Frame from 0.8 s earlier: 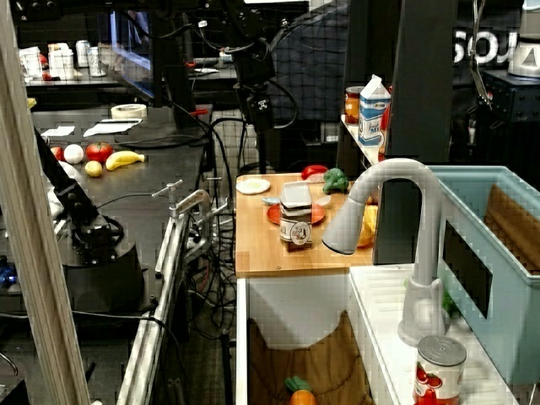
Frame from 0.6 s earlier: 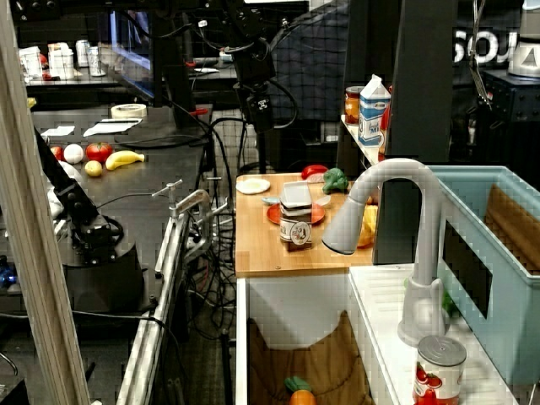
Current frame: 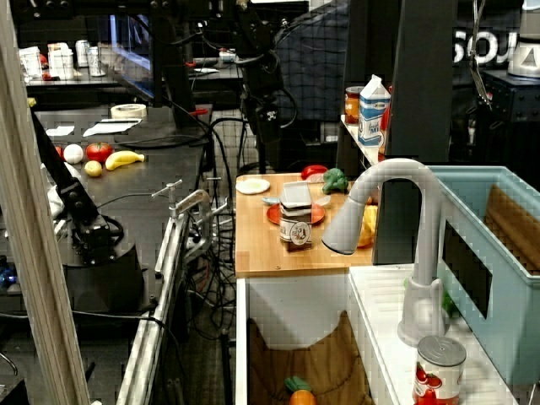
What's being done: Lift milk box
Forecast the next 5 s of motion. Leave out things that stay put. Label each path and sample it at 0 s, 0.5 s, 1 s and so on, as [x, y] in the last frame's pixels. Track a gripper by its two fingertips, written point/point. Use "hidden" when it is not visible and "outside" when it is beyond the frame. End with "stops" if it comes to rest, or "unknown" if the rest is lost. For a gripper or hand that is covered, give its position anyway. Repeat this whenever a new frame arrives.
brown and white milk carton: [296, 217] [296, 217] [296, 217] [296, 217] [296, 217] [296, 217] [296, 217] [298, 218] [297, 219] [292, 219] [292, 204]
black robot gripper: [272, 142]/[256, 133] [280, 152]/[263, 143] [283, 167]/[266, 157] [286, 181]/[270, 171] [289, 196]/[273, 185] [291, 200]/[275, 189] [296, 207]/[279, 195] [301, 209]/[282, 197] [301, 211]/[285, 200] [293, 212]/[286, 203] [294, 198]/[287, 189]

